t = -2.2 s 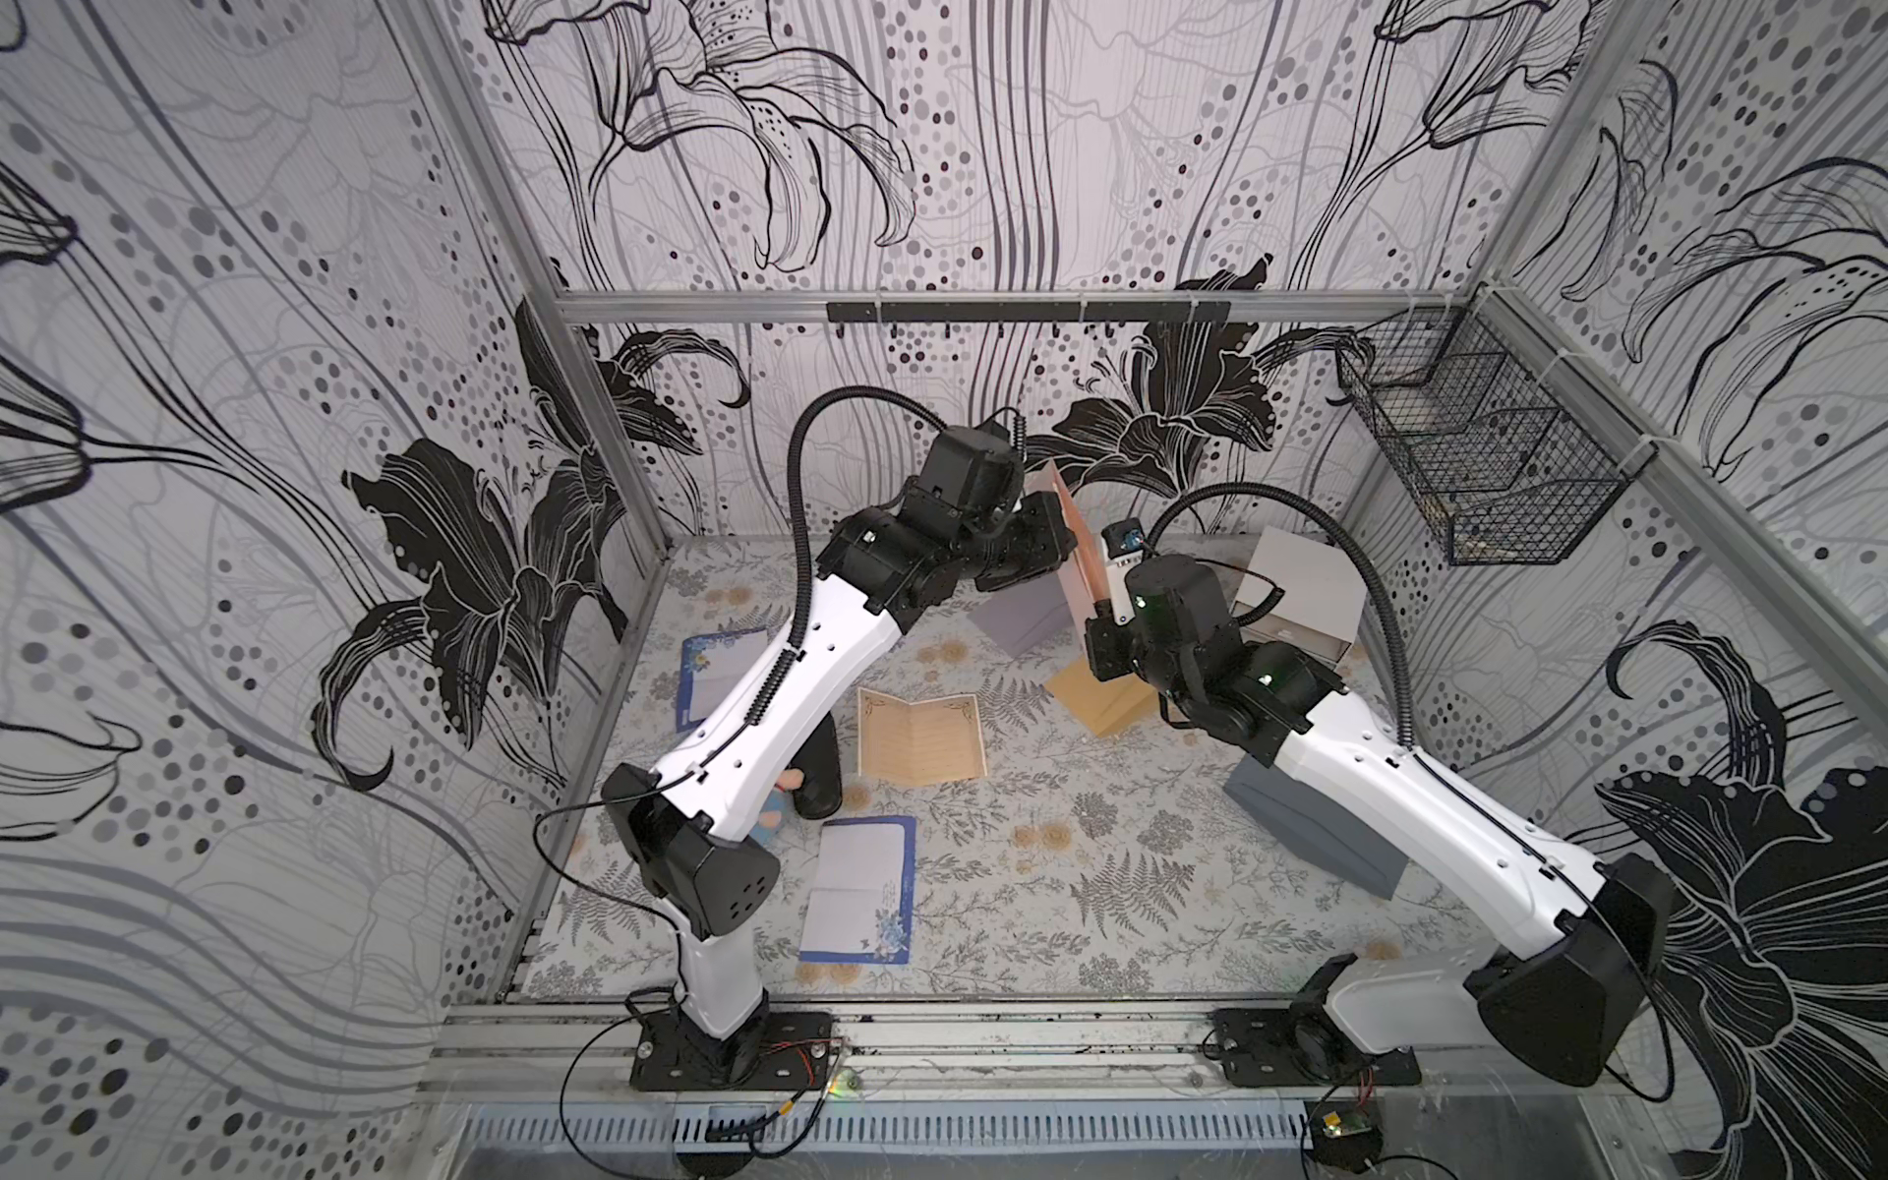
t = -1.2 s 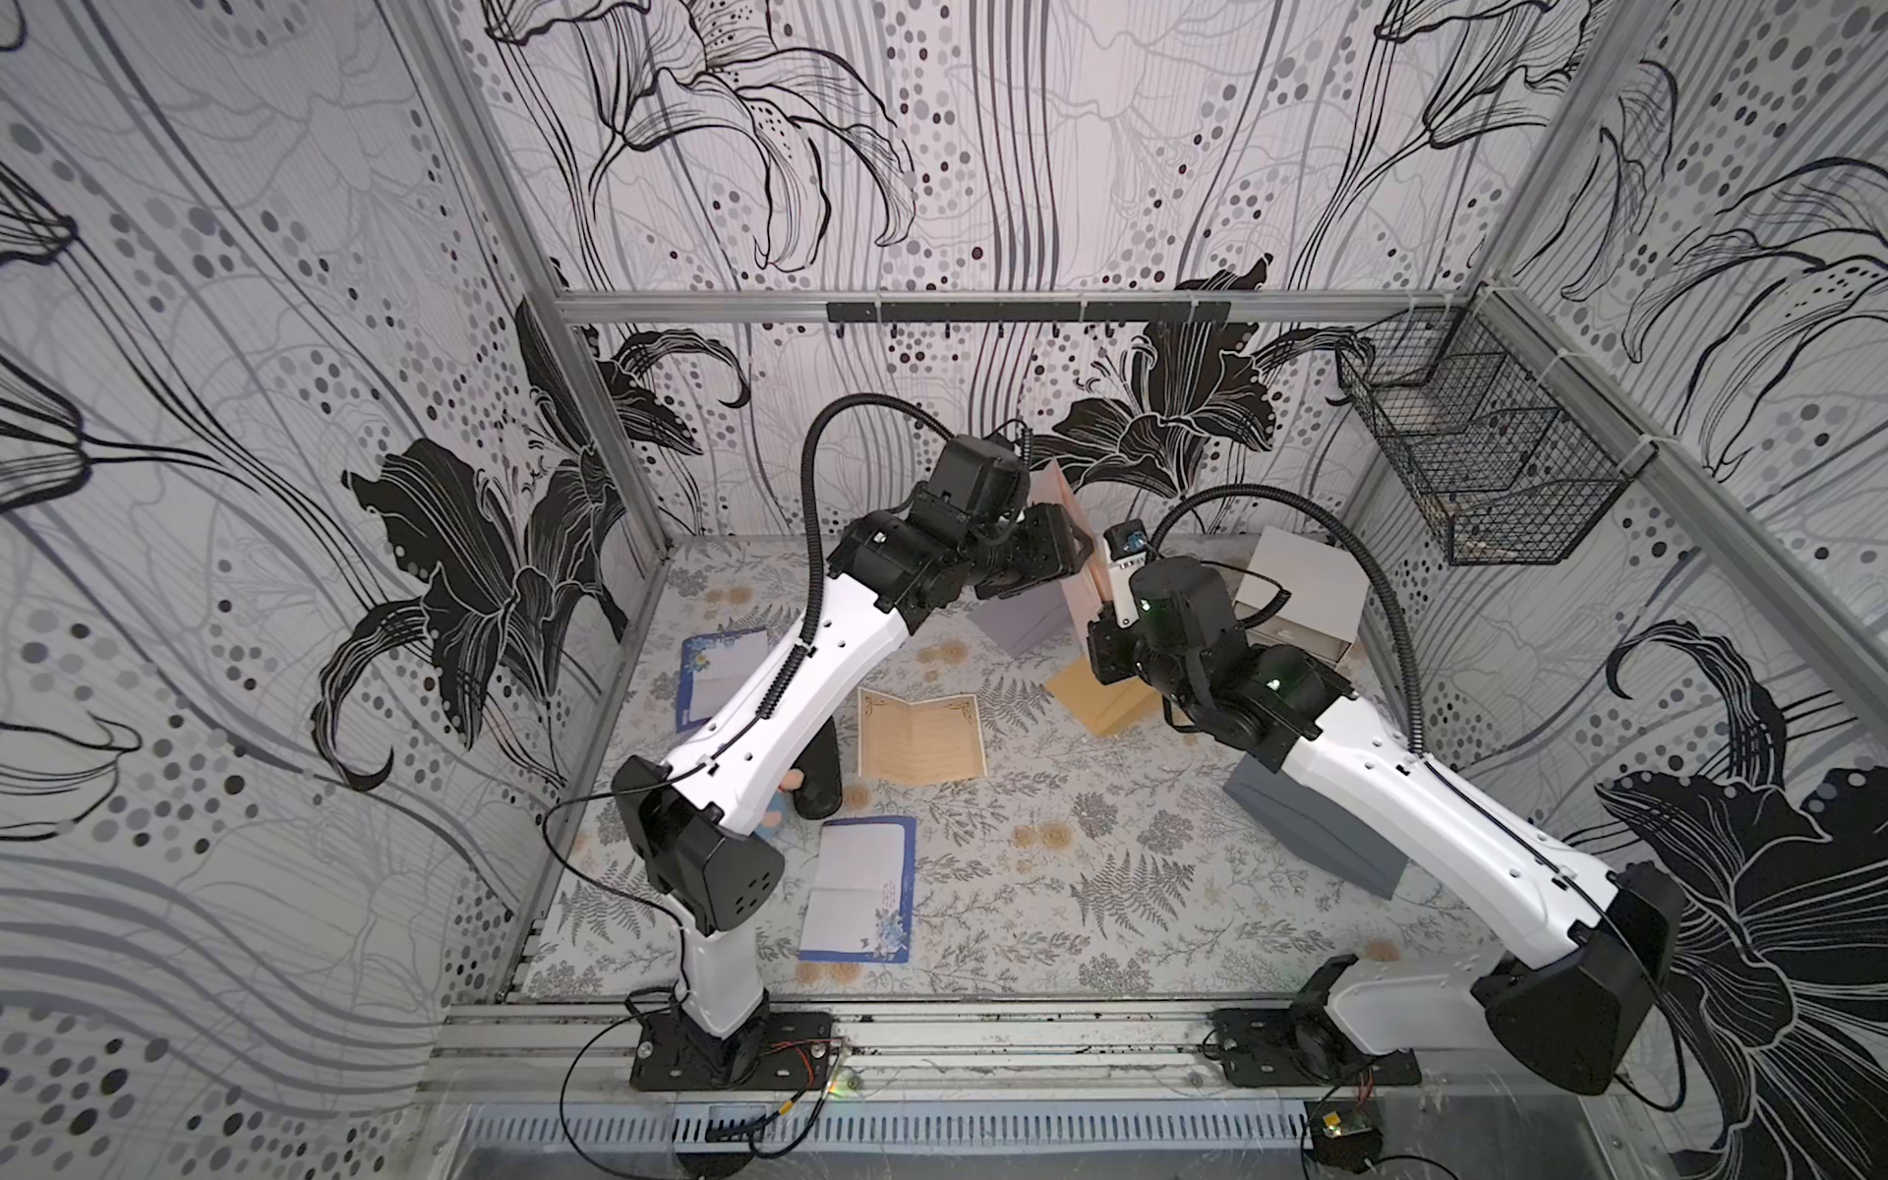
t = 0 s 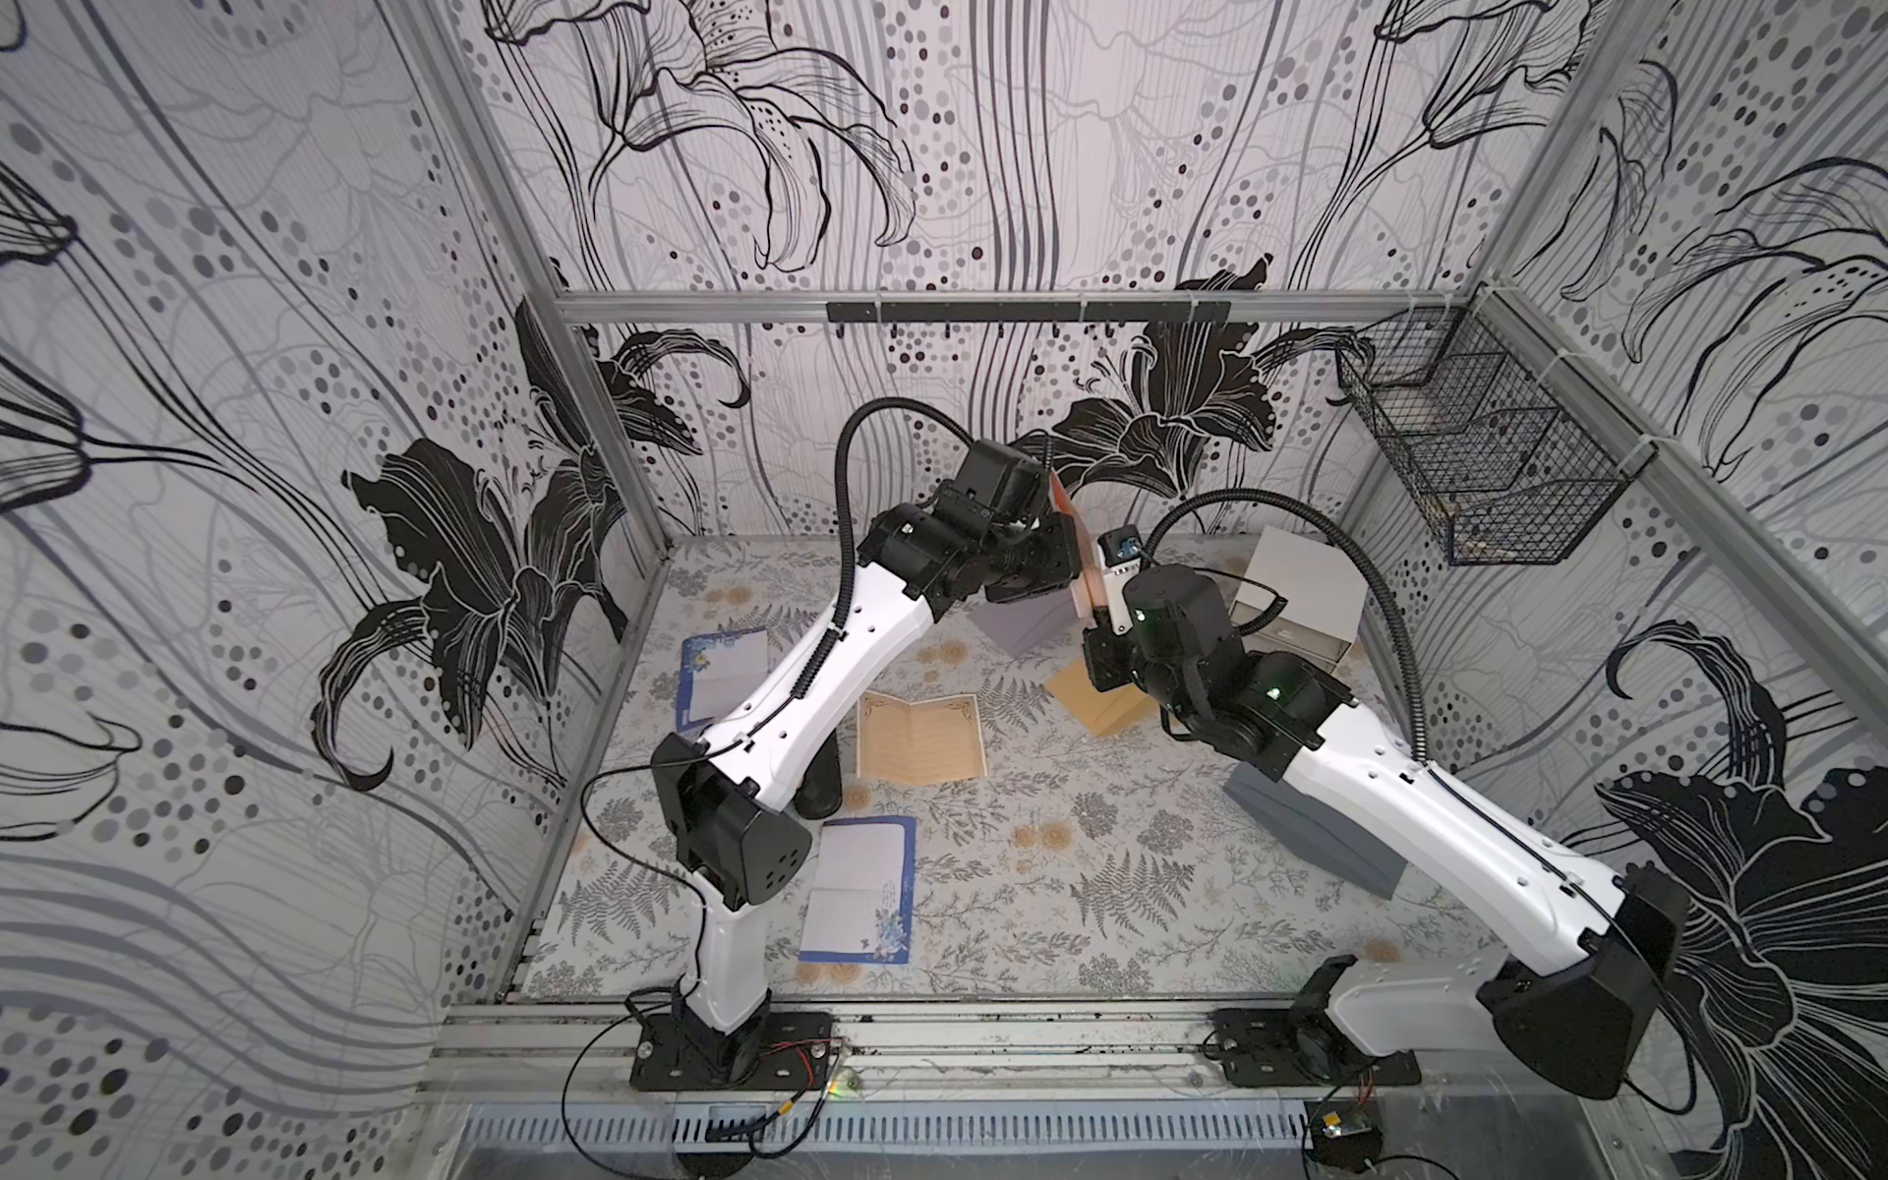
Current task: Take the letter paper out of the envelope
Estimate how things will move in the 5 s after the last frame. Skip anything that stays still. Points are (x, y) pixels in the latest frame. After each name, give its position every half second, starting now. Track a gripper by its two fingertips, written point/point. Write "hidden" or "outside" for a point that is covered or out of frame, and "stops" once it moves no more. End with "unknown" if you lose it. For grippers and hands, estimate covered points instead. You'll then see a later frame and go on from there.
pink envelope: (1080, 555) (1086, 566) (1106, 595) (1143, 653) (1150, 774) (1147, 830) stops
cream and tan letter paper: hidden hidden hidden (1069, 509) (1062, 603) (1057, 636) (1055, 633) (1055, 623) (1063, 583) (1072, 568) (1080, 560)
robot's left gripper: (1077, 569)/(1079, 569) (1081, 574)/(1083, 574) (1095, 552)/(1096, 552) (1051, 506)/(1052, 505) (1040, 629)/(1041, 628) (1046, 640)/(1047, 639) (1044, 639)/(1045, 638) (1044, 638)/(1045, 637) (1046, 594)/(1046, 593) (1061, 562)/(1062, 561) (1062, 561)/(1062, 560)
robot's right gripper: (1097, 614)/(1098, 614) (1107, 625)/(1108, 624) (1122, 628)/(1123, 628) (1151, 712)/(1151, 712) (1165, 859)/(1166, 859) (1163, 881)/(1164, 881) (1177, 875)/(1197, 892) (1187, 873)/(1214, 895) (1150, 641)/(1187, 670) (1126, 573)/(1149, 609) (1116, 574)/(1133, 611)

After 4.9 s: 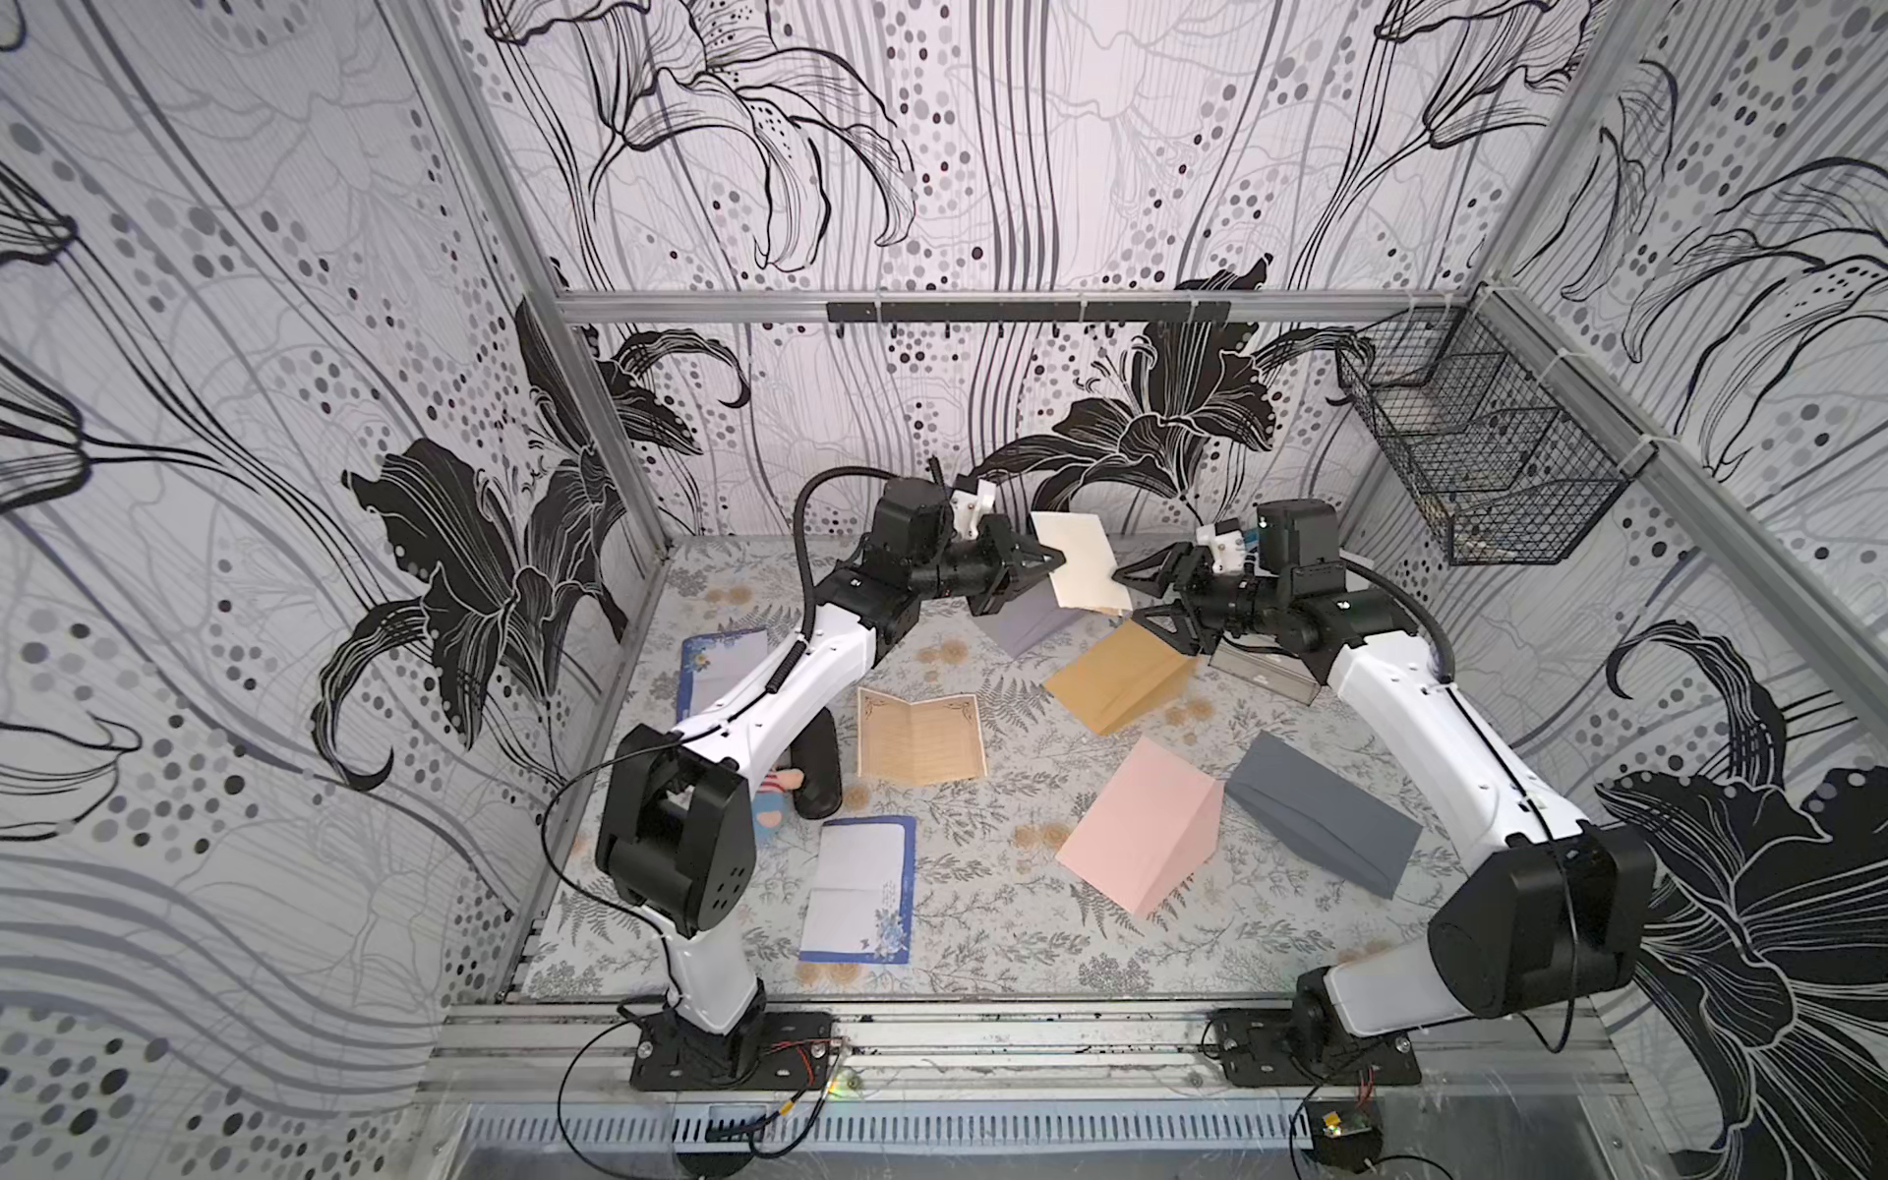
cream and tan letter paper: (1080, 560) (1080, 560) (1080, 564) (1090, 569) (1103, 574) (1108, 569) (1125, 563) (1135, 543) (1108, 566) (1100, 560) (1088, 561)
robot's left gripper: (1062, 561)/(1062, 560) (1062, 561)/(1063, 560) (1063, 566)/(1063, 565) (1068, 577)/(1069, 576) (1085, 585)/(1086, 584) (1095, 574)/(1095, 573) (1094, 581)/(1104, 564) (993, 515)/(1008, 497) (1046, 535)/(1049, 532) (1058, 548)/(1059, 543) (1054, 555)/(1056, 551)
robot's right gripper: (1116, 575)/(1134, 613) (1117, 570)/(1129, 603) (1121, 567)/(1129, 596) (1123, 570)/(1129, 598) (1123, 560)/(1126, 589) (1112, 571)/(1116, 597) (1111, 589)/(1111, 590) (1134, 555)/(1135, 555) (1119, 569)/(1119, 569) (1110, 559)/(1110, 559) (1105, 556)/(1105, 557)

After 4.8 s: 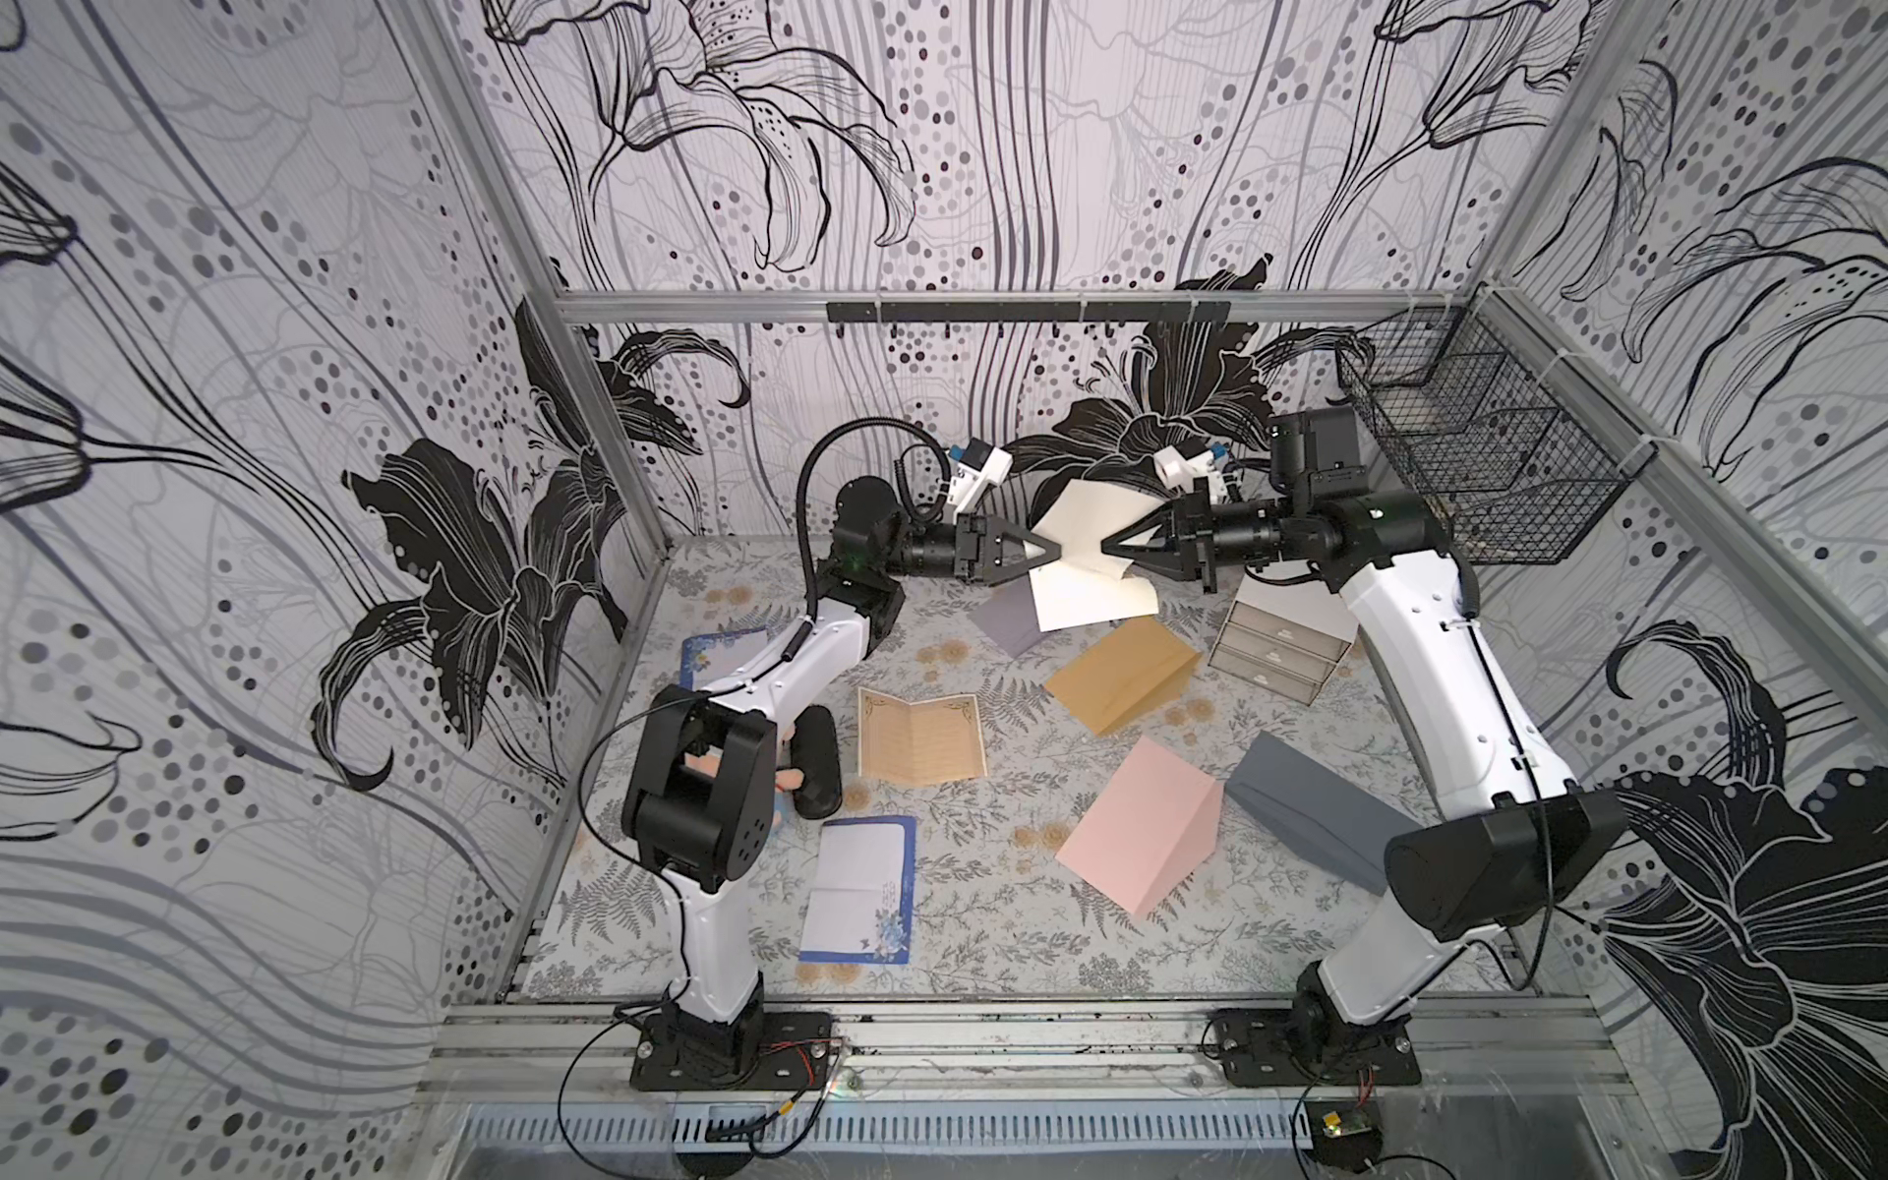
cream and tan letter paper: (1094, 555) (1079, 570) (1069, 582) (1065, 585) (1074, 581) (1074, 589) (1066, 596) (1053, 589) hidden hidden hidden
robot's left gripper: (1058, 554)/(1059, 550) (1053, 562)/(1055, 557) (1045, 550)/(1045, 545) (1044, 554)/(1045, 551) (1040, 562)/(1041, 561) (1048, 578)/(1056, 575) (1052, 582)/(1057, 580) (1040, 574)/(1041, 574) (922, 590)/(924, 591) (863, 609)/(867, 613) (872, 660)/(877, 666)
robot's right gripper: (1105, 546)/(1105, 546) (1107, 558)/(1107, 558) (1107, 579)/(1107, 579) (1109, 567)/(1109, 568) (1115, 561)/(1115, 561) (1101, 574)/(1102, 574) (1103, 579)/(1103, 579) (1113, 585)/(1127, 595) (1158, 631)/(1183, 640) (1148, 641)/(1173, 651) (1133, 636)/(1157, 647)

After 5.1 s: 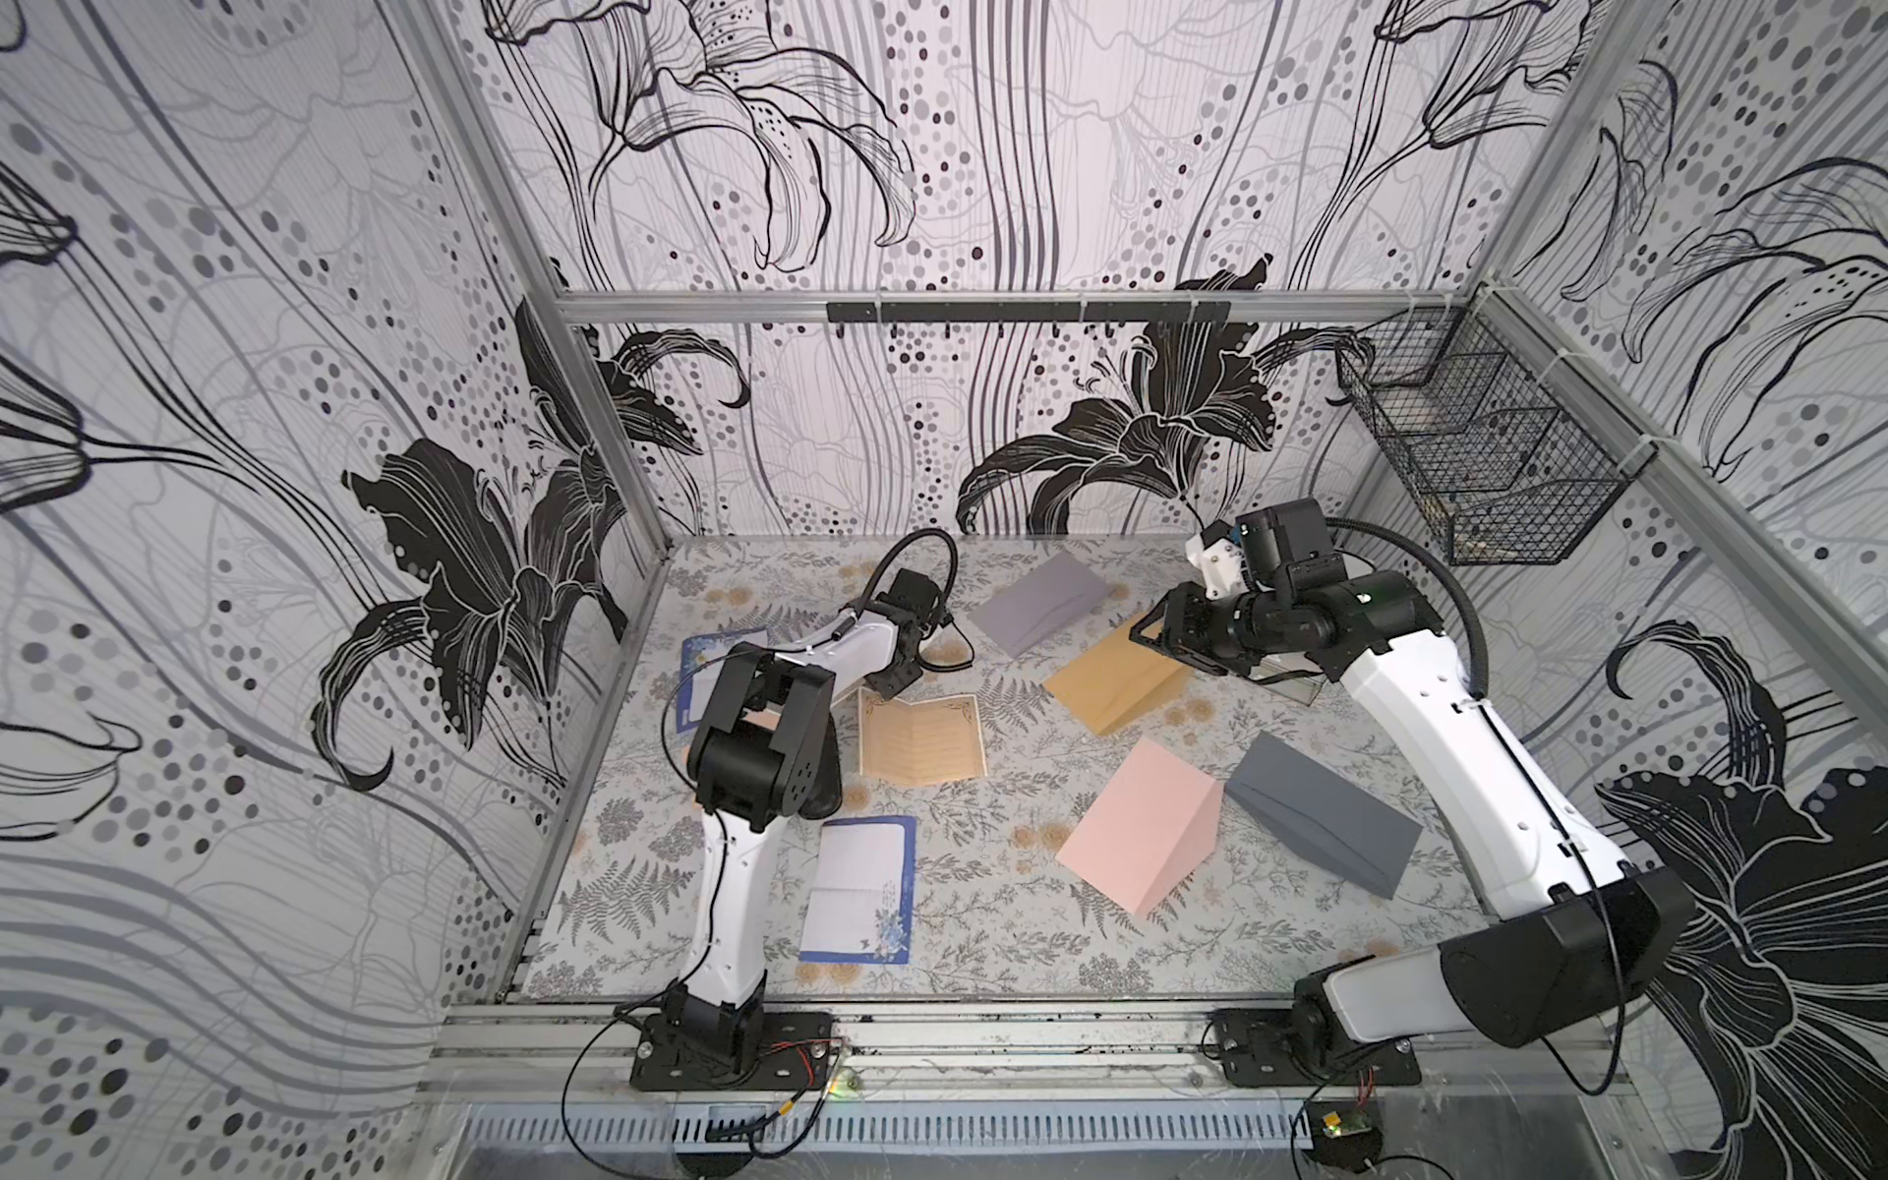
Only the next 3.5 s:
robot's left gripper: (871, 666)/(877, 674) (866, 646)/(887, 671) (862, 597)/(904, 623) (759, 604)/(831, 576) (670, 720)/(747, 684) (683, 725)/(753, 698) (699, 718)/(768, 698) (711, 697)/(780, 683)
robot's right gripper: (1132, 634)/(1155, 645) (1125, 634)/(1150, 647) (1114, 633)/(1180, 654) (1186, 644)/(1271, 663) (1246, 715)/(1329, 730) (1229, 724)/(1305, 729) (1205, 715)/(1276, 716) (1205, 709)/(1276, 710)

